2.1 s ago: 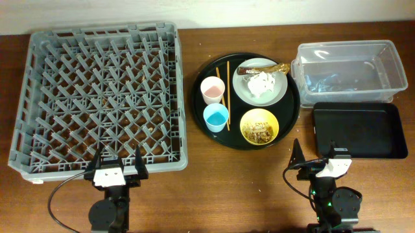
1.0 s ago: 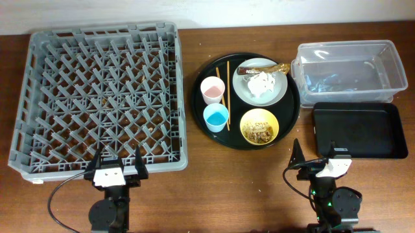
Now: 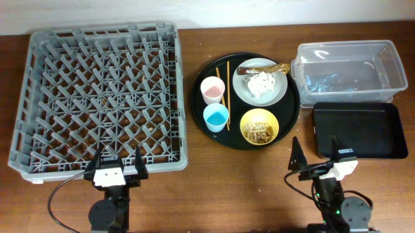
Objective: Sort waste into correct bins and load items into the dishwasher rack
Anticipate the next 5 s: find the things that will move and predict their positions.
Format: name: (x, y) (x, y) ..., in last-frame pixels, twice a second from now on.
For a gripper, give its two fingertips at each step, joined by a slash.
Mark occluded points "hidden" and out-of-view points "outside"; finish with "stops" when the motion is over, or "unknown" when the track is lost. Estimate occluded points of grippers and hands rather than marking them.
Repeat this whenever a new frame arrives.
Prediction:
crumpled white napkin: (261, 84) (261, 84) (261, 84) hidden hidden hidden (325, 85) stops
brown and gold wrapper: (263, 69) (263, 69) (263, 69) (263, 69) (263, 69) (263, 69) (277, 70) (337, 64) (322, 70) stops
yellow bowl: (259, 127) (259, 127) (259, 127) (259, 127) (259, 127) (259, 127) (259, 127) (259, 127) (259, 127) (261, 127) (276, 125)
food scraps: (258, 133) (258, 133) (258, 133) (258, 133) (258, 133) (258, 133) (258, 133) (258, 133) (258, 133) (259, 133) (274, 134)
robot's right gripper: (296, 137)/(330, 133) (286, 65)/(319, 60) (242, 73)/(268, 77) (259, 87)/(259, 87) (328, 55)/(336, 61) (263, 49)/(277, 64) (260, 74)/(260, 74) (343, 53)/(356, 66) (257, 78)/(277, 79) (235, 128)/(247, 128) (261, 116)/(261, 116)

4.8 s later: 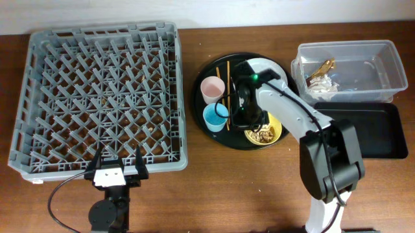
yellow bowl: (263, 127) (295, 122) (327, 117) (325, 114) (269, 117) (260, 120) stops
food scraps: (261, 133) (292, 135) (323, 136) (342, 137) stops
blue cup: (216, 117) (215, 116) (214, 116) (214, 115) (214, 115) (214, 115) (214, 115) (214, 115) (214, 100) (214, 81) (190, 81)
robot's left gripper: (101, 150)/(137, 146) (101, 150)/(136, 146) (101, 150)/(136, 146) (101, 150)/(136, 146) (101, 150)/(136, 146) (101, 150)/(137, 146) (101, 150)/(137, 146) (100, 149)/(136, 145) (99, 87)/(138, 90) (138, 87)/(168, 90) (184, 101)/(182, 80)
robot's right gripper: (244, 129)/(244, 129) (332, 113)/(332, 113) (352, 108)/(352, 108) (364, 106)/(364, 106) (274, 99)/(274, 99) (249, 122)/(251, 122) (221, 90)/(236, 88) (218, 100)/(233, 100) (219, 102)/(235, 102) (224, 115)/(224, 115) (199, 83)/(199, 83)

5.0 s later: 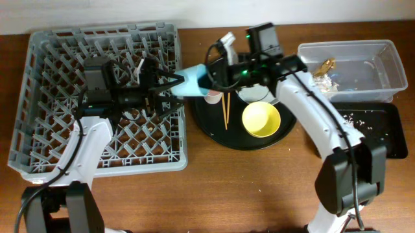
blue cup: (190, 81) (186, 83) (172, 94) (156, 113) (160, 123) (165, 133) (165, 133) (165, 133) (165, 133) (165, 133) hidden
pink cup: (213, 89) (213, 89) (213, 89) (212, 90) (212, 92) (211, 94) (206, 72) (190, 71) (178, 82) (166, 96) (165, 96)
robot's left gripper: (184, 101)/(182, 80) (182, 99)/(181, 85) (162, 80)/(166, 71) (147, 121)/(166, 118) (143, 117)/(174, 113) (140, 93)/(173, 89) (182, 78)/(183, 71) (191, 80)/(190, 75) (162, 81)/(170, 76) (157, 97)/(174, 99) (193, 65)/(223, 70)
robot's right gripper: (199, 83)/(199, 83) (189, 94)/(189, 94) (231, 78)/(240, 84) (240, 98)/(263, 100) (215, 87)/(236, 89) (222, 92)/(223, 93) (222, 65)/(222, 65) (198, 72)/(198, 72) (225, 61)/(235, 69) (243, 89)/(265, 95) (295, 61)/(331, 68)

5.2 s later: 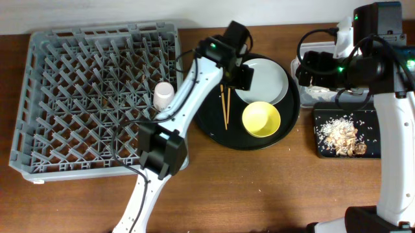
yellow bowl: (261, 120) (250, 125) (242, 129) (242, 129) (242, 129) (231, 112) (149, 10) hidden hidden (163, 55) (163, 55)
grey plate: (261, 83) (253, 64) (247, 51) hidden hidden (130, 66) stops
wooden chopstick: (230, 92) (230, 92) (230, 92) (230, 92) (230, 92) hidden (230, 92) (230, 92) (230, 92) (230, 92) (201, 85)
robot's left gripper: (224, 79)/(248, 83) (239, 92)/(245, 92) (136, 13)/(136, 13) (99, 35)/(107, 37) (193, 75)/(215, 81) (228, 122)/(228, 122) (144, 14)/(144, 14) (142, 34)/(142, 34) (155, 30)/(182, 44) (239, 83)/(253, 87) (237, 84)/(237, 84)
robot's right gripper: (297, 73)/(330, 79) (299, 75)/(331, 82) (301, 77)/(333, 83) (300, 77)/(333, 83) (300, 78)/(333, 84) (298, 81)/(331, 88) stops

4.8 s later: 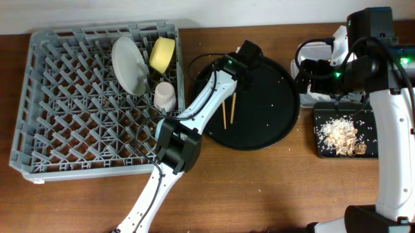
wooden chopstick: (234, 93) (136, 71) (153, 102) stops
wooden chopstick: (223, 98) (220, 98) (220, 98) (198, 83) (175, 68) (155, 85) (153, 101) stops
robot's left gripper: (232, 82)/(244, 86) (144, 51)/(144, 51) (147, 84)/(157, 83) (206, 79)/(219, 81) (219, 90)/(219, 90) (146, 75)/(146, 75) (127, 60)/(145, 58) (87, 78)/(133, 69) (88, 112)/(133, 105) (88, 112)/(133, 104) (98, 98)/(138, 90)
robot's right gripper: (295, 83)/(332, 90) (295, 83)/(332, 90) (295, 83)/(332, 90) (295, 83)/(332, 90) (295, 83)/(332, 90) (295, 83)/(332, 90) (295, 83)/(332, 90) (295, 83)/(332, 90) (297, 122)/(333, 119) (288, 142)/(320, 139) (288, 142)/(321, 140)

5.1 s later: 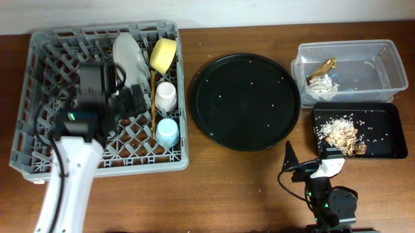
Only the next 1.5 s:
robot's left gripper: (102, 104)/(138, 95) (100, 150)/(132, 141) (96, 152)/(131, 146) (96, 152)/(131, 146)

